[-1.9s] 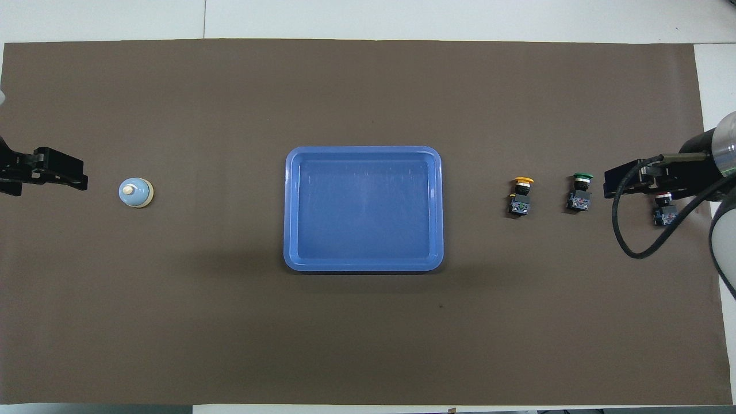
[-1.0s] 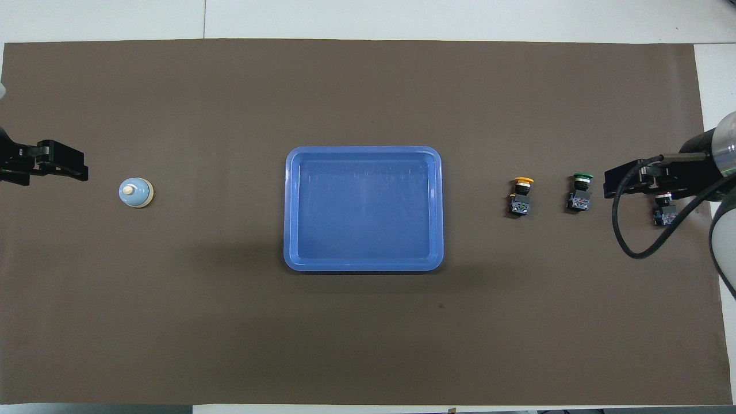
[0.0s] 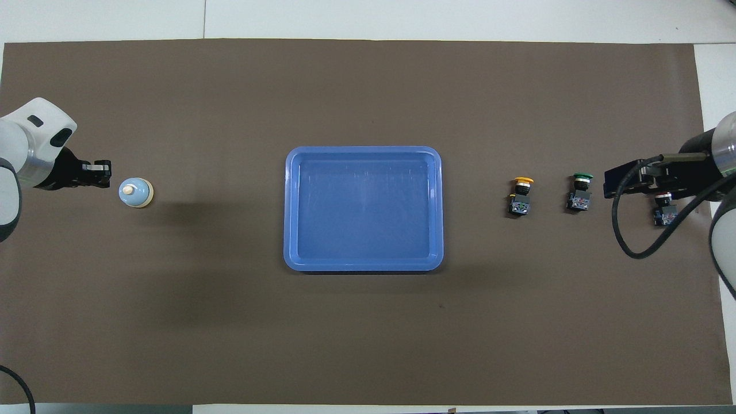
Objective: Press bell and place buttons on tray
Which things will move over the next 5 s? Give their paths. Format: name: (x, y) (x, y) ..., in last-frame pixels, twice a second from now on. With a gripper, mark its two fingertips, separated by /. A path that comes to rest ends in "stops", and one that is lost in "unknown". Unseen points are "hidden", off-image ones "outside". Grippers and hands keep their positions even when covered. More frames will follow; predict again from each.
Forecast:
robot's left gripper: (101, 180)/(100, 180) (114, 182)/(114, 182) (121, 186)/(121, 186) (126, 189)/(125, 189) (126, 189)/(125, 189) (113, 185)/(113, 185) (97, 181)/(84, 182) (81, 189)/(23, 196) (80, 192)/(20, 199) stops
robot's right gripper: (673, 190)/(610, 190) (673, 190)/(610, 190) (673, 190)/(610, 190) (673, 190)/(610, 190) (673, 190)/(610, 190) (673, 190)/(610, 190) (673, 190)/(610, 190) (673, 190)/(610, 190) (676, 194)/(613, 193) (688, 200)/(624, 197) (631, 204)/(574, 202)

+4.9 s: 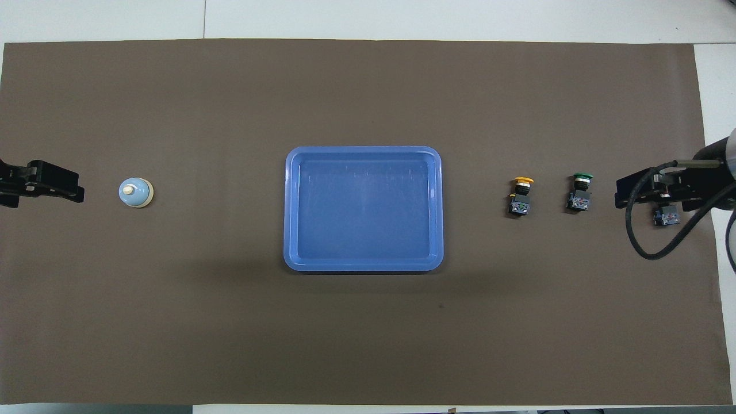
yellow-capped push button: (521, 197) (521, 197) (521, 197) (522, 195) (523, 193) hidden hidden hidden (409, 209) stops
robot's right gripper: (647, 201)/(589, 200) (566, 201)/(521, 196) (549, 204)/(508, 200) (535, 200)/(510, 196) (531, 187)/(513, 185) (457, 195)/(438, 196) (422, 203)/(405, 205) (417, 210)/(395, 214) (494, 183)/(449, 182) (598, 176)/(552, 171) (604, 193)/(562, 185)

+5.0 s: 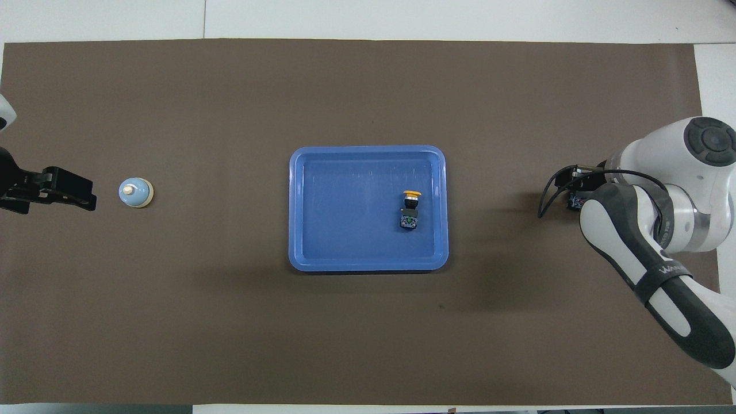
green-capped push button: (581, 192) (578, 192) (572, 191) hidden hidden hidden (370, 224) stops
robot's right gripper: (604, 193)/(562, 185) (583, 193)/(565, 190) (562, 186)/(543, 183) (448, 195)/(428, 194) (378, 217)/(361, 217) (382, 224)/(362, 223) (424, 205)/(380, 198) (588, 171)/(538, 162) (696, 186)/(649, 189) (705, 208)/(662, 214) (698, 211)/(656, 216)

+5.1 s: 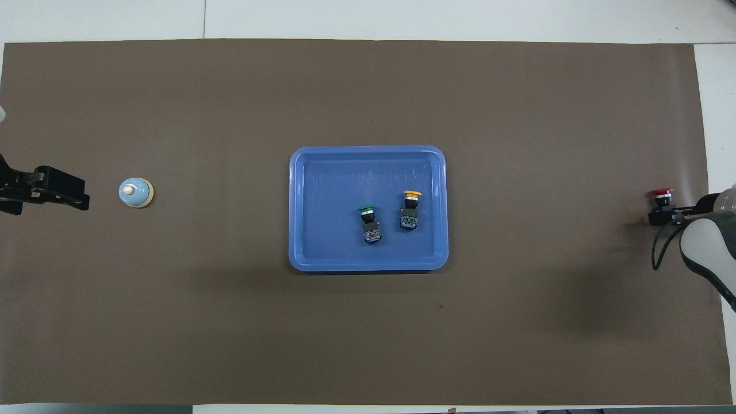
red-capped push button: (665, 208) (665, 208) (649, 189) (552, 159) hidden hidden hidden (328, 227) stops
robot's right gripper: (696, 212)/(655, 216) (673, 208)/(655, 210) (628, 180)/(608, 179) (486, 190)/(464, 188) (392, 218)/(371, 215) (343, 222)/(325, 220) (346, 232)/(315, 229) (446, 185)/(399, 173) (599, 172)/(544, 169) (708, 202)/(643, 203) (704, 203)/(639, 204)

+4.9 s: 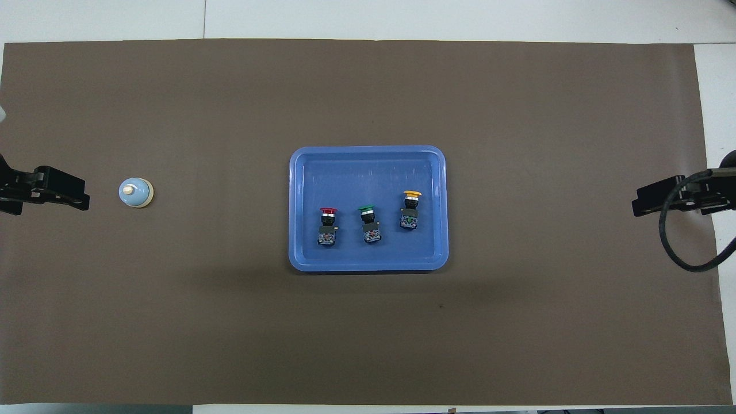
robot's left gripper: (79, 202)/(15, 208) (79, 202)/(15, 208) (79, 202)/(15, 208) (79, 202)/(15, 208) (79, 202)/(15, 208) (71, 199)/(37, 203) (101, 190)/(100, 190) (117, 188)/(117, 188) (123, 185)/(123, 185) (120, 186)/(120, 186) (116, 184)/(116, 184)
robot's right gripper: (704, 206)/(639, 207) (714, 193)/(648, 195) stops

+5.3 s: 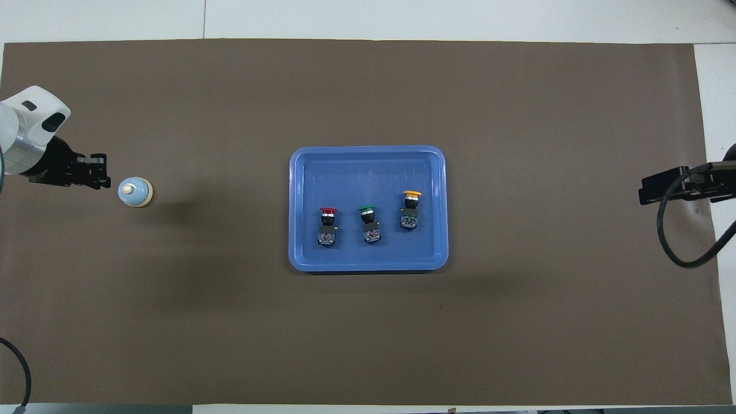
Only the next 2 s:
robot's left gripper: (103, 180)/(96, 182) (78, 204)/(20, 212) (64, 221)/(2, 231) (77, 222)/(15, 230) (75, 220)/(14, 228)

